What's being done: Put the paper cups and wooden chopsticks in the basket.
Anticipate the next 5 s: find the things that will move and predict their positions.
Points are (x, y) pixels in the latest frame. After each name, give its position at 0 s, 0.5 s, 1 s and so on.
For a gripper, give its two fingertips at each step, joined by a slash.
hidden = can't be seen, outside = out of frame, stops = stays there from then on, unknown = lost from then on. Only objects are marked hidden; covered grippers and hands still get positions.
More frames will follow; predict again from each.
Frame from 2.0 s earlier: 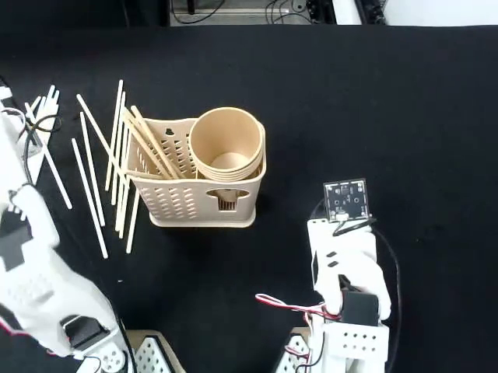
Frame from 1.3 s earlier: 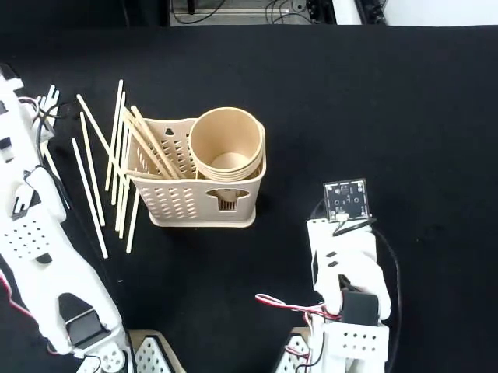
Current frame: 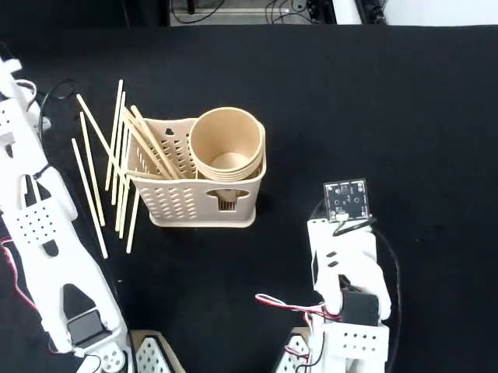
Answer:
wooden chopstick: (25, 149) (31, 148) (33, 141) (31, 130) (35, 112) (49, 82) (66, 80) (95, 84) (131, 92) (135, 101) (154, 130)
wooden chopstick: (23, 149) (28, 148) (31, 141) (29, 131) (33, 114) (48, 86) (65, 84) (94, 88) (129, 97) (134, 107) (149, 133)
wooden chopstick: (20, 153) (29, 151) (33, 144) (31, 134) (36, 116) (50, 87) (68, 85) (97, 89) (133, 96) (138, 106) (148, 132)
left gripper: (20, 137)/(27, 134) (19, 131)/(26, 129) (18, 120)/(25, 116) (11, 101)/(18, 96) (13, 86)/(22, 79) (35, 77)/(48, 67) (52, 76)/(68, 65) (83, 81)/(98, 72) (123, 91)/(135, 85) (129, 102)/(140, 95) (116, 111)/(137, 104)

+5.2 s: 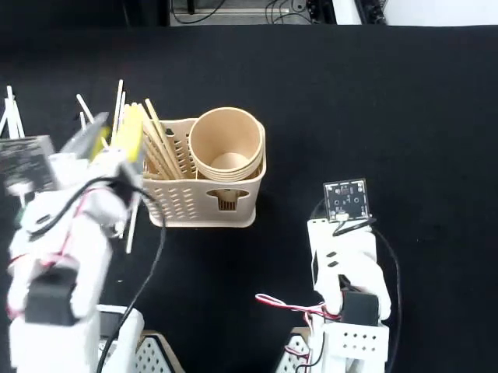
wooden chopstick: (16, 153) (16, 153) (16, 153) hidden hidden hidden hidden hidden hidden hidden (54, 159)
left gripper: (106, 113)/(134, 107) (62, 126)/(86, 117) (18, 139)/(38, 127) (0, 145)/(21, 133) (0, 148)/(26, 138) (6, 146)/(28, 138) (9, 137)/(24, 132) (8, 127)/(18, 123) (12, 122)/(19, 119) (31, 134)/(37, 131) (50, 148)/(57, 145)

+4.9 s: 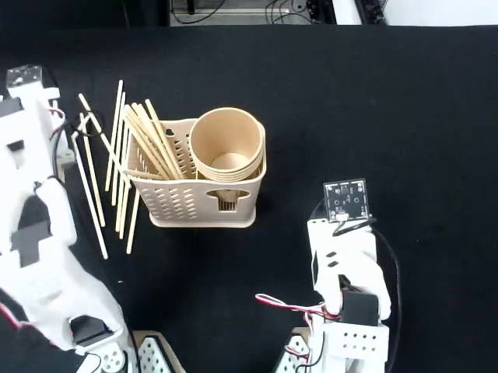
wooden chopstick: hidden (43, 120) (27, 117) (34, 102) (46, 81) (87, 178) (133, 223) (147, 208) stops
wooden chopstick: hidden (33, 132) (22, 122) (34, 108) (51, 90) (67, 93) (96, 94) (116, 92) (128, 104) (142, 121) (156, 138)
wooden chopstick: (56, 162) (37, 137) (24, 125) (37, 111) (55, 93) (72, 95) (102, 97) (122, 100) (133, 112) (143, 126) (154, 140)
left gripper: (51, 148)/(58, 145) (37, 142)/(45, 138) (20, 127)/(28, 122) (29, 108)/(38, 101) (43, 91)/(53, 83) (56, 95)/(69, 86) (94, 105)/(107, 97) (121, 112)/(131, 104) (100, 115)/(115, 116) (58, 116)/(82, 130) (17, 116)/(50, 145)

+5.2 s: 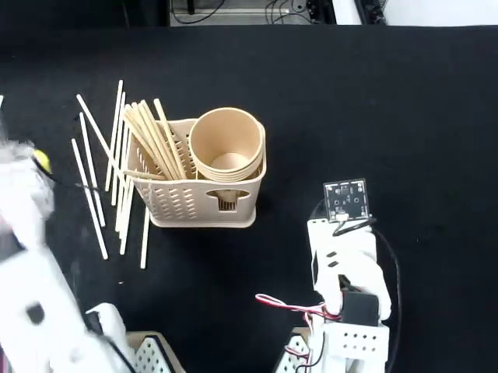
wooden chopstick: (1, 102) (1, 102) (1, 102) (1, 103) (1, 104) (2, 113) (1, 120) hidden hidden (2, 123) (57, 92)
left gripper: (0, 117)/(37, 151) outside outside outside outside outside outside outside outside (0, 124)/(4, 120) (87, 114)/(97, 109)

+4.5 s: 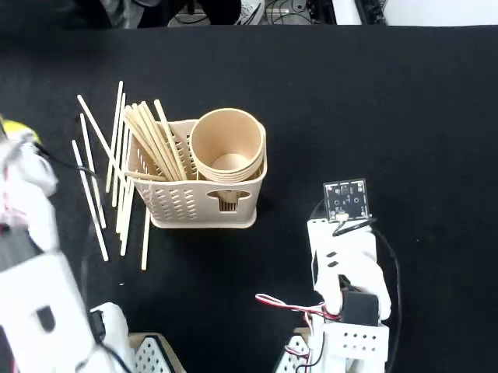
wooden chopstick: (2, 123) (57, 92) (105, 95) (157, 135) (155, 149) (152, 150) stops
wooden chopstick: (104, 143) (104, 143) (104, 143) (104, 143) (104, 143) (104, 143) (102, 145) (88, 145) hidden (72, 148) (48, 95)
wooden chopstick: (93, 171) (93, 171) (93, 171) (93, 171) (93, 171) (93, 171) (93, 171) (89, 171) (82, 166) (79, 159) (59, 123)
wooden chopstick: (114, 137) (114, 137) (114, 137) (114, 137) (114, 137) (114, 137) (113, 137) (90, 142) hidden (73, 144) (47, 93)
left gripper: (0, 124)/(4, 120) (87, 114)/(97, 109) (127, 123)/(141, 121) (86, 129)/(112, 122) (37, 122)/(70, 117) (50, 136)/(88, 125) (70, 150)/(107, 139) (77, 149)/(94, 143) (72, 140)/(81, 138) (68, 134)/(76, 131) (51, 118)/(59, 115)

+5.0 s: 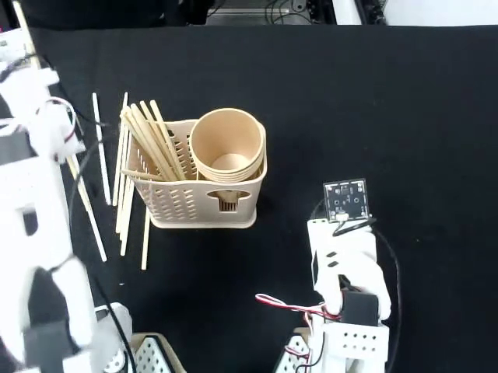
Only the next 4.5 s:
wooden chopstick: (48, 95) (43, 99) (72, 93) (102, 87) (134, 107) (168, 145) stops
wooden chopstick: (59, 123) (56, 118) (88, 117) (120, 116) (138, 131) (148, 156) stops
wooden chopstick: (47, 93) (41, 96) (71, 92) (102, 87) (127, 111) (149, 152) stops
left gripper: (51, 118)/(59, 115) (38, 101)/(47, 95) (75, 107)/(85, 102) (111, 114)/(123, 109) (92, 121)/(109, 114) (34, 129)/(59, 118) (36, 129)/(67, 120) (55, 129)/(90, 122) (87, 136)/(119, 131) (95, 145)/(123, 140)

